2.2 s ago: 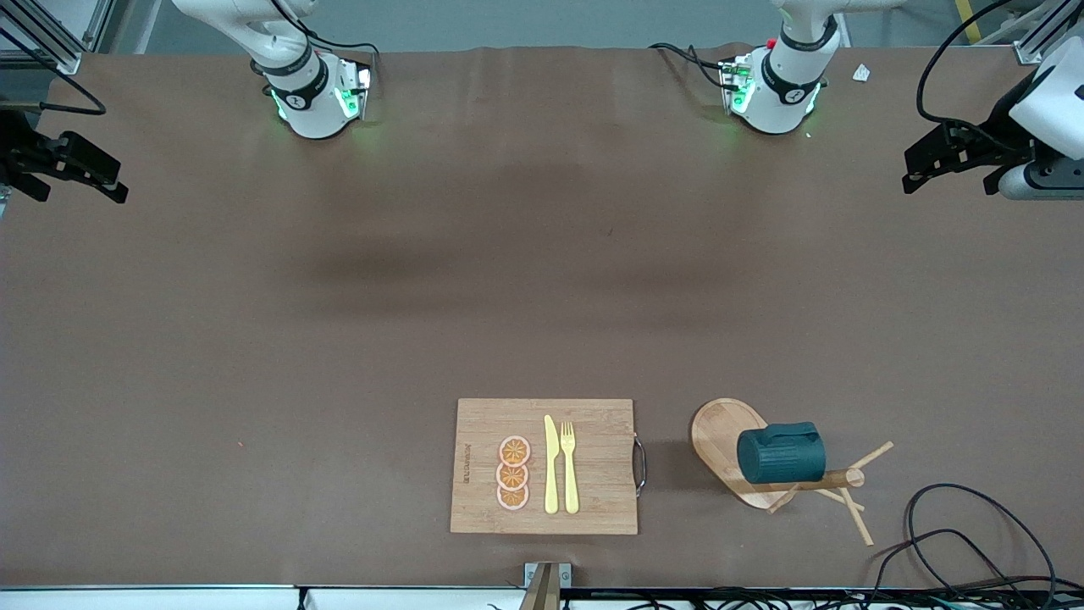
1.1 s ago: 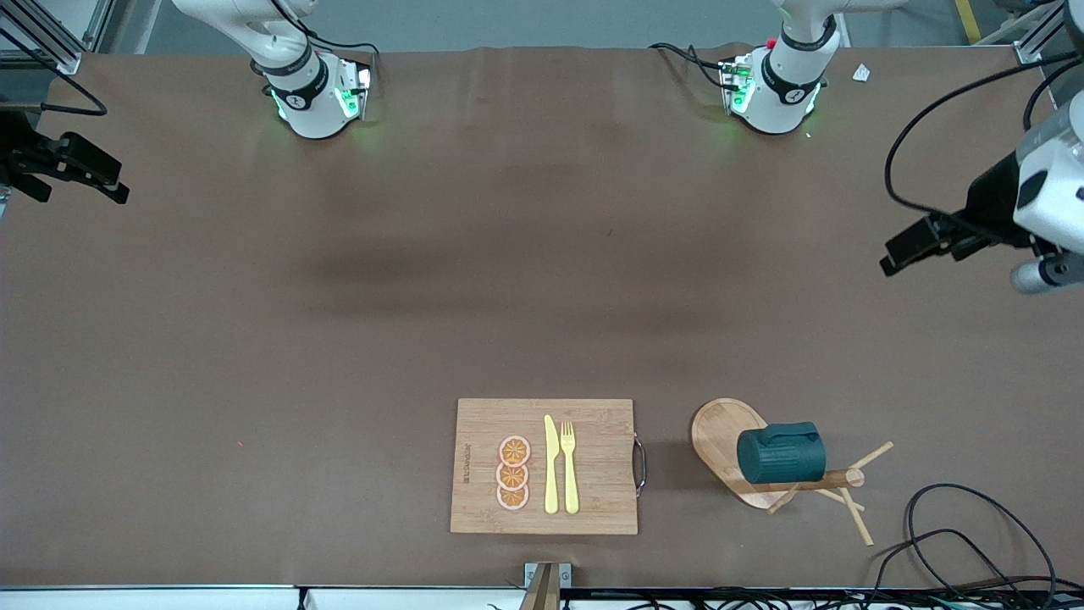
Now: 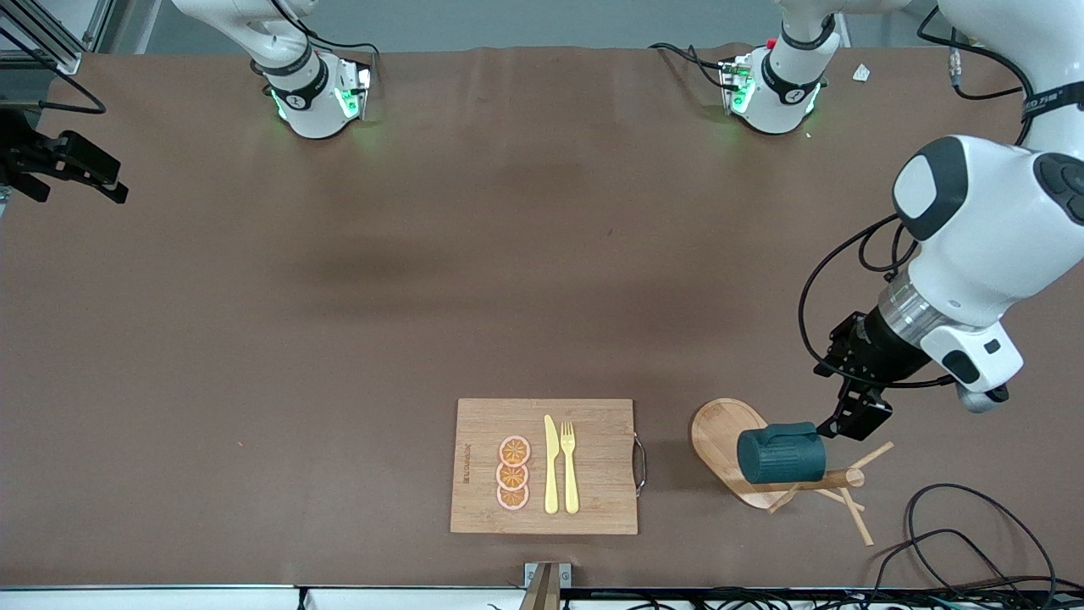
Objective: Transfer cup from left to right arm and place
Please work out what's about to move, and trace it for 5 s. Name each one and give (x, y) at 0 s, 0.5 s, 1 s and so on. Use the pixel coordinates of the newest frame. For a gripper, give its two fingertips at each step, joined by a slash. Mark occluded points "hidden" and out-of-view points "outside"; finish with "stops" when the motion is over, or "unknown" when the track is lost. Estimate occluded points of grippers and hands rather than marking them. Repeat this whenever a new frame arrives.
dark teal cup: (781, 452) (781, 452) (781, 452) (781, 452) (779, 453) (777, 454) (776, 457) (689, 418) (596, 375) (544, 352) (527, 329)
robot's left gripper: (823, 434)/(819, 378) (808, 450)/(795, 395) (800, 459)/(784, 406) (789, 468)/(773, 417) (785, 472)/(770, 421) (783, 480)/(767, 429) (782, 483)/(768, 438) (711, 457)/(710, 414) (574, 382)/(606, 358) (515, 349)/(554, 336) (505, 329)/(543, 319)

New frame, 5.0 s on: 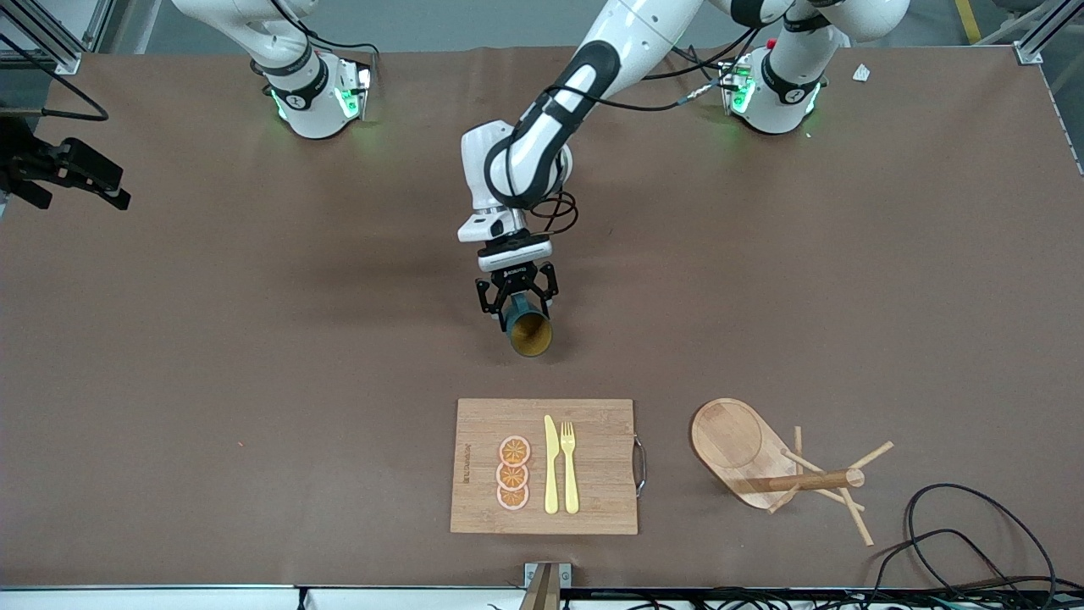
dark teal cup: (527, 329) (525, 304) (521, 293) stops
robot's left gripper: (505, 329)/(543, 318) (505, 312)/(542, 302) (487, 270)/(528, 259) (467, 208)/(510, 191) (559, 249)/(603, 214) (738, 301)/(781, 258) (897, 260)/(962, 240) (924, 220)/(999, 217) (910, 196)/(985, 195) (909, 187)/(984, 186) (904, 185)/(982, 185)
robot's right gripper: (52, 202)/(125, 203) (59, 200)/(130, 201) (52, 202)/(122, 204) (72, 204)/(140, 204) (173, 244)/(231, 243) (334, 249)/(385, 256) (408, 250)/(455, 263) (467, 263)/(512, 280) (499, 268)/(542, 286) (510, 276)/(554, 292) (513, 279)/(557, 294)

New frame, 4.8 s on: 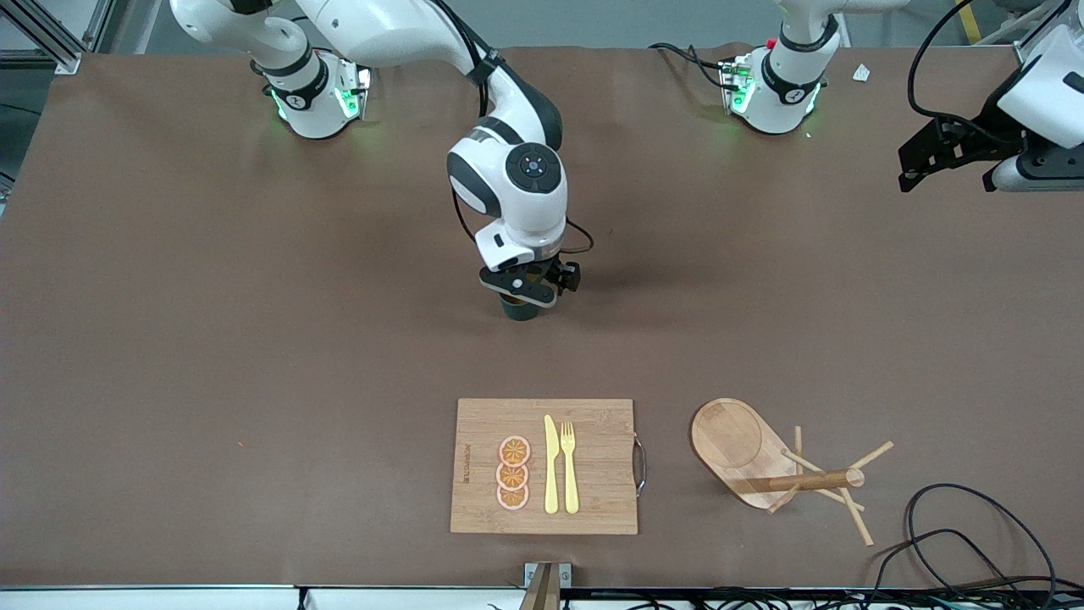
dark teal cup: (520, 291) (520, 291) (521, 292) (525, 293) (518, 297) (468, 301) (375, 300) (313, 280) (250, 281) (244, 282) (243, 286)
robot's right gripper: (515, 276)/(559, 291) (517, 282)/(560, 296) (526, 286)/(562, 298) (542, 294)/(546, 296) (544, 295)/(546, 295) (485, 313)/(487, 314) (381, 310)/(384, 310) (330, 274)/(332, 275) (253, 275)/(255, 275) (257, 274)/(260, 274) (249, 282)/(251, 282)

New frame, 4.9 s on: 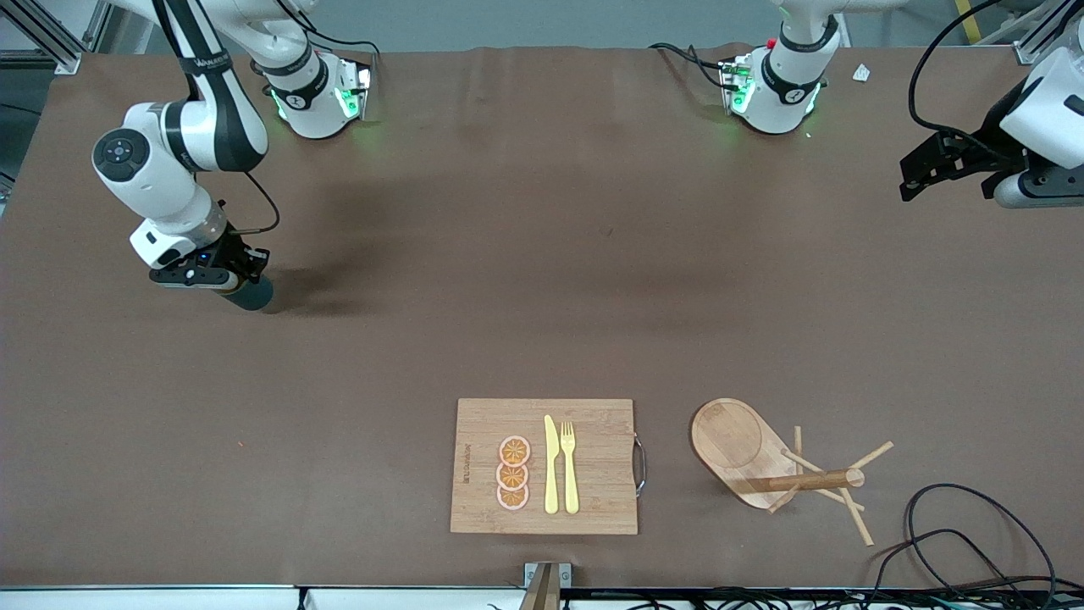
robot's right gripper: (251, 279)/(253, 279) (252, 284)/(254, 283) (252, 284)/(254, 283) (247, 288)/(249, 287) (233, 299)/(253, 279) (185, 306)/(227, 274) (80, 297)/(138, 266) (87, 245)/(145, 237) (89, 227)/(150, 241) (44, 233)/(108, 246) (32, 239)/(103, 242)

